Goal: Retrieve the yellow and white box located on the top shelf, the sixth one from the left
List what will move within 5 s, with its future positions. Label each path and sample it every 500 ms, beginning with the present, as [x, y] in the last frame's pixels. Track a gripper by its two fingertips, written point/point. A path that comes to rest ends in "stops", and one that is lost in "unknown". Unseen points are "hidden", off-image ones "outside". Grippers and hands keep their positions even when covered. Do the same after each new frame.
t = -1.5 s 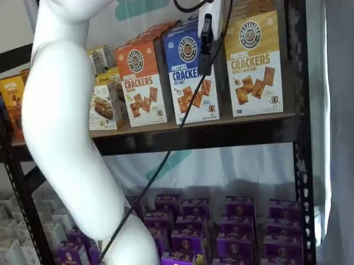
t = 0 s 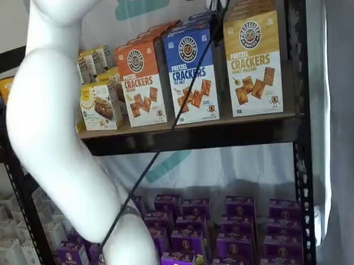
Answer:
gripper: [216, 39]/[221, 12] [224, 27]/outside [230, 30]/[233, 6] [231, 28]/[234, 6] [232, 28]/[235, 7] [234, 35]/[236, 15] [236, 29]/[238, 12] [235, 24]/[237, 6] [237, 26]/[239, 7] [240, 31]/[242, 13] [243, 35]/[244, 18]

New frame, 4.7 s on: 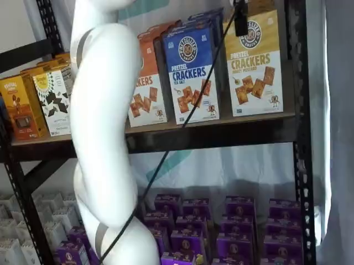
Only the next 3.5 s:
yellow and white pretzel cracker box: [253, 64] [253, 65] [253, 66] [253, 66] [252, 66] [250, 66] [244, 69] [235, 81]
gripper: [242, 33]/[243, 15] [243, 36]/[244, 19] [242, 37]/[243, 21] [242, 36]/[243, 22] [242, 35]/[243, 23] [240, 34]/[241, 22] [234, 34]/[235, 21] [223, 45]/[226, 32]

